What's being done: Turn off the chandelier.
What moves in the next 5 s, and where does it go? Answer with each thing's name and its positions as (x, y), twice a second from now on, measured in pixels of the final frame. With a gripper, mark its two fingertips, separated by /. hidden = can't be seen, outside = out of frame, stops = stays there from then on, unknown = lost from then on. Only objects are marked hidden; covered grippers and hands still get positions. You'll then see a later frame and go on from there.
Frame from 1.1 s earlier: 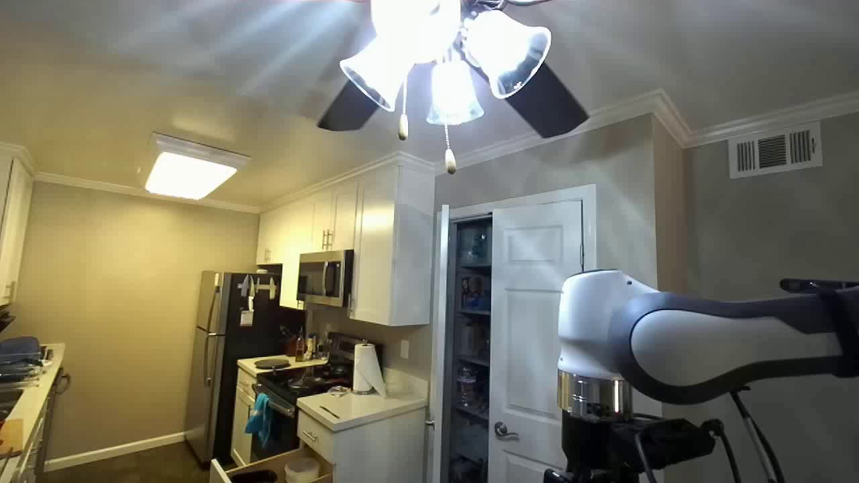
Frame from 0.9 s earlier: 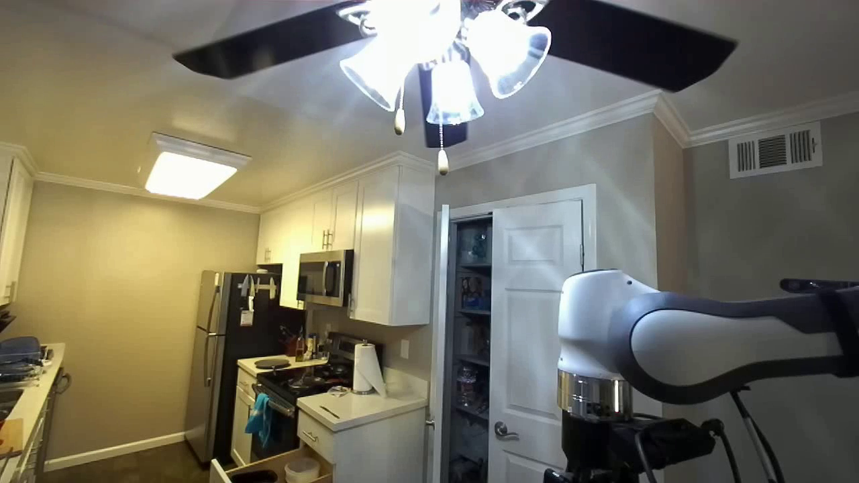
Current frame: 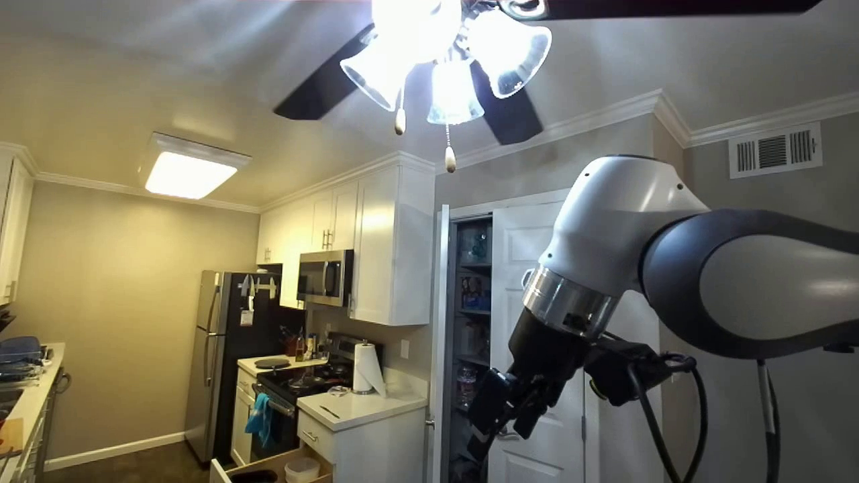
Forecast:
wooden pull-chain knob: (450, 160) (422, 170) (445, 161) (423, 170) (435, 166) (443, 165) (434, 167) (433, 167) (439, 167) (444, 166) (434, 167)
gripper: (521, 435)/(478, 454) (469, 329)/(427, 345) (449, 214)/(410, 215) (448, 173)/(411, 169) (457, 165)/(421, 155) (451, 165)/(415, 153) (448, 166)/(417, 156) (442, 166)/(419, 158) (433, 164)/(424, 161) (426, 162)/(426, 162) (431, 170)/(416, 165)

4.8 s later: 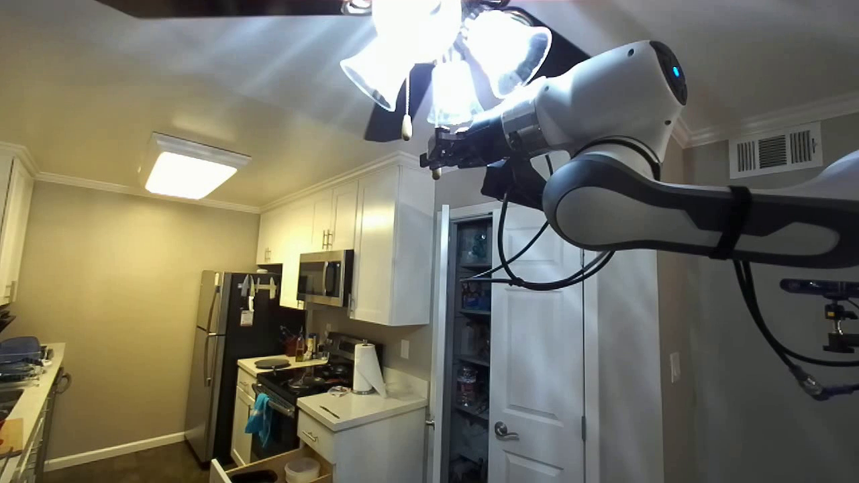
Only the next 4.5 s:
gripper: (430, 164)/(423, 162) (435, 179)/(409, 170) (452, 169)/(415, 157) (454, 164)/(418, 156) (435, 166)/(414, 161) (428, 161)/(422, 160) (433, 172)/(428, 171) (437, 174)/(428, 172) (436, 189)/(410, 184) (442, 205)/(405, 200)

